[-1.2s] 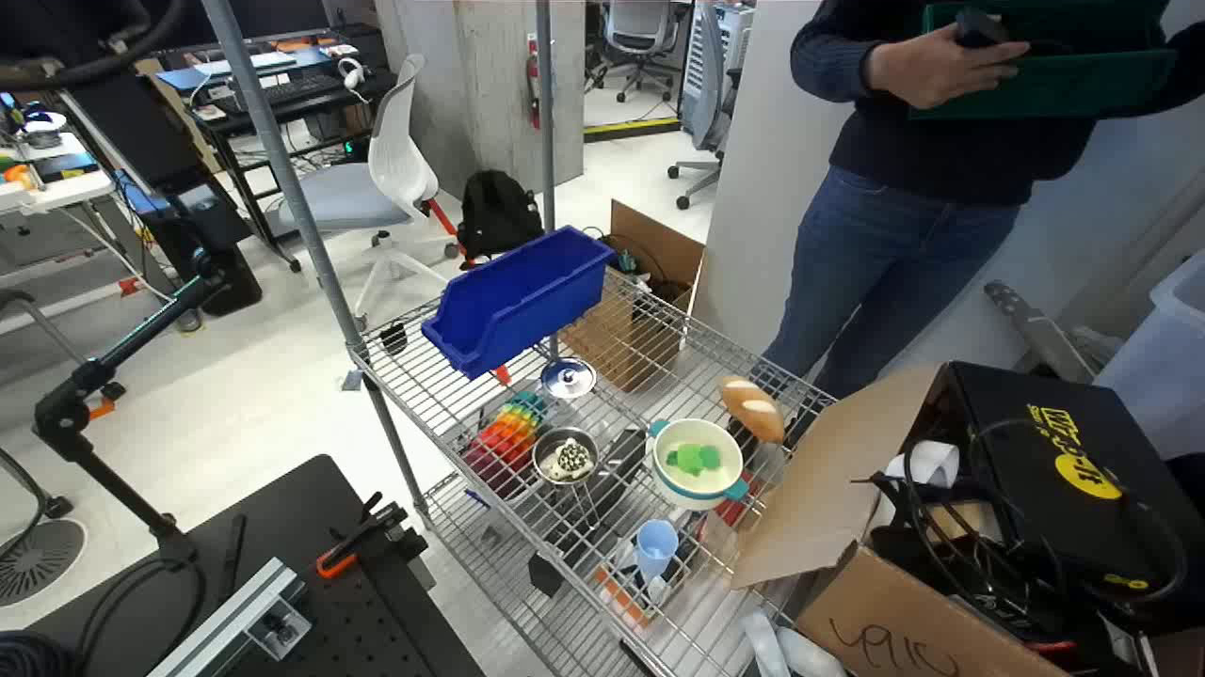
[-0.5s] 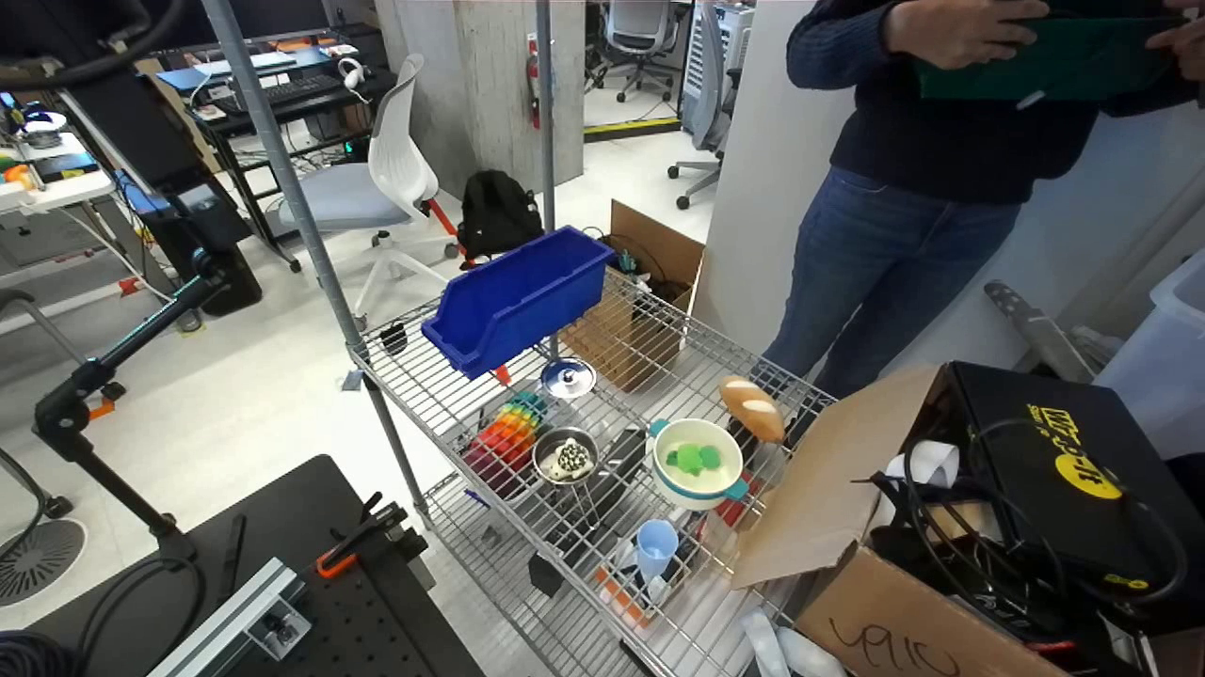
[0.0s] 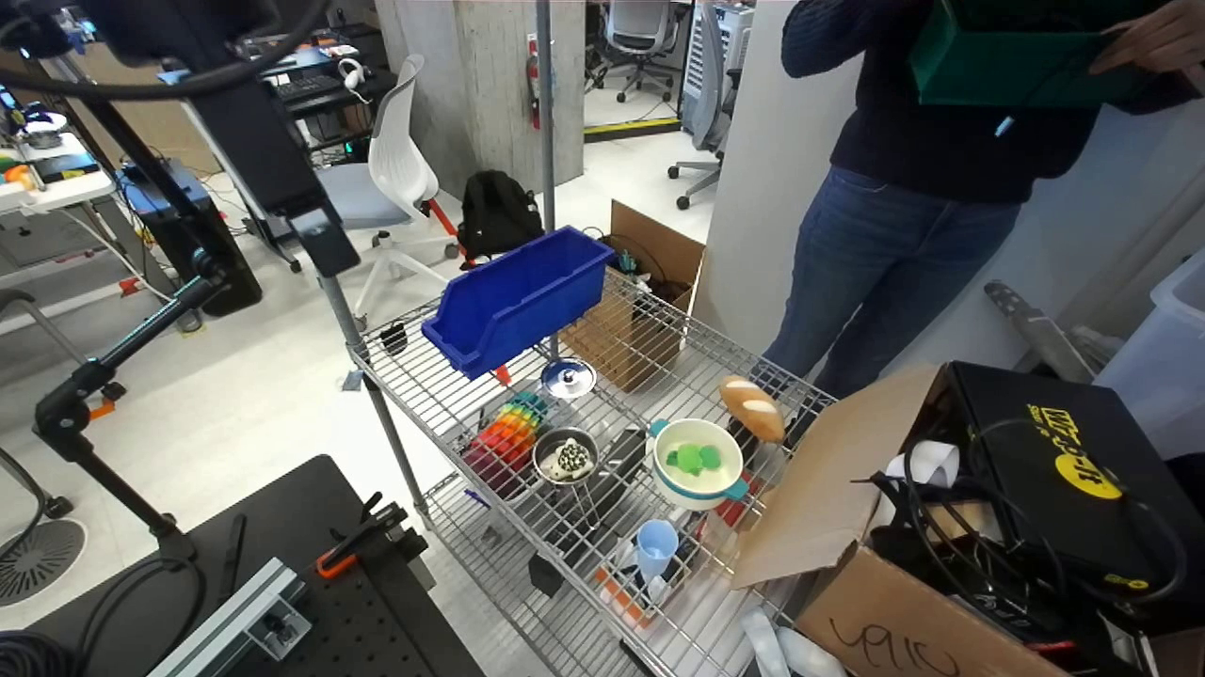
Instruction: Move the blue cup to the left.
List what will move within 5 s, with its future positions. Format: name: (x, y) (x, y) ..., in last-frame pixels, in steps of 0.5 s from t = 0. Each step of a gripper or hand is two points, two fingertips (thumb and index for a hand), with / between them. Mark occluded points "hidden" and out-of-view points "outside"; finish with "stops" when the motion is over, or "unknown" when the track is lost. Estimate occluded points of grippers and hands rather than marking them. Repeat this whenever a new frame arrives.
light blue cup: (655, 549) (655, 549) (655, 549) (655, 549) (655, 549) (655, 549) (655, 549) (655, 549) (659, 551) (657, 541) (599, 468)
hand on the left: outside outside outside outside outside outside outside (998, 0)/(1026, 0) (1004, 0)/(1027, 16) (1013, 0)/(1035, 23) (1013, 0)/(1037, 21)
hand on the right: (1105, 28)/(1090, 70) (1105, 21)/(1092, 65) (1104, 14)/(1094, 60) (1103, 7)/(1094, 56) (1110, 16)/(1088, 61) (1117, 22)/(1089, 64) (1123, 19)/(1095, 61) (1121, 13)/(1093, 57) (1130, 4)/(1113, 30) (1123, 5)/(1101, 31) outside
gripper: (343, 264)/(329, 228) (528, 343)/(499, 282) (618, 398)/(605, 330) (645, 450)/(640, 387) (661, 497)/(657, 434) (667, 543)/(664, 481) (649, 550)/(647, 494) (662, 536)/(659, 483) (667, 541)/(666, 501) (657, 523)/(657, 514) (615, 457)/(615, 456)

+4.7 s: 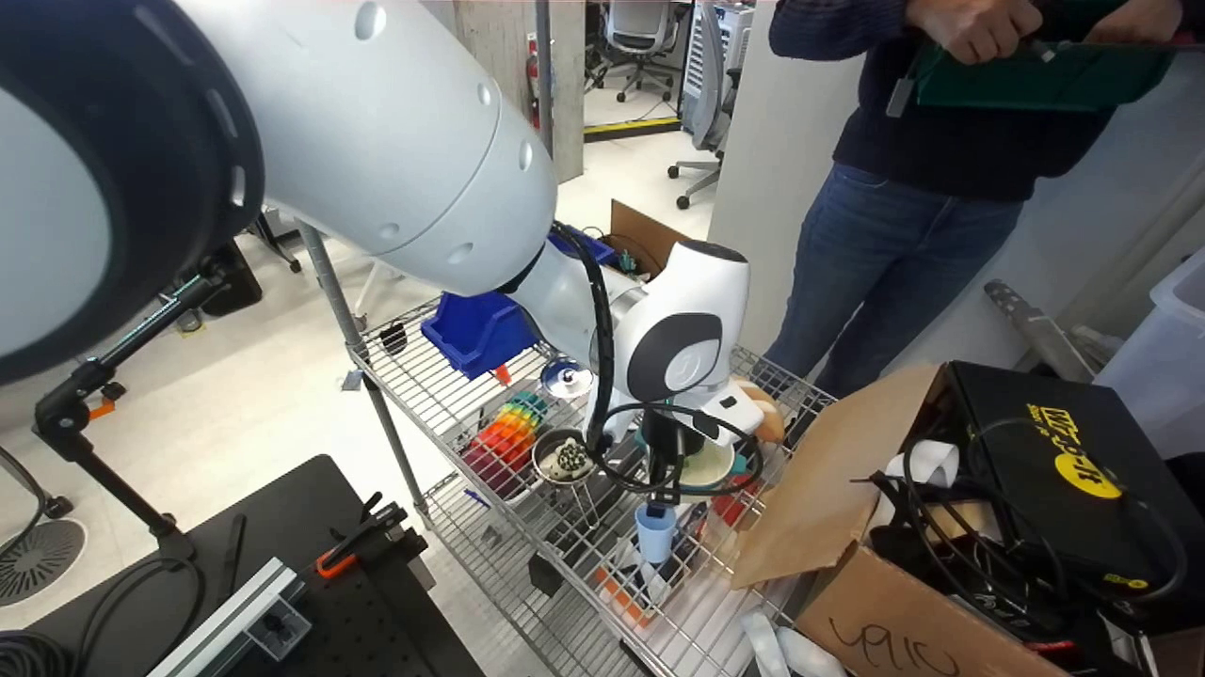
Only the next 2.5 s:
light blue cup: (655, 534) (570, 435) (475, 372) (464, 379) (484, 412) (503, 442)
hand on the right: (1115, 8)/(1086, 39) outside outside outside outside (1092, 28)/(1021, 81)
gripper: (656, 514)/(656, 512) (575, 421)/(575, 419) (454, 340)/(453, 339) (472, 363)/(472, 361) (494, 399)/(493, 397) (502, 427)/(502, 426)

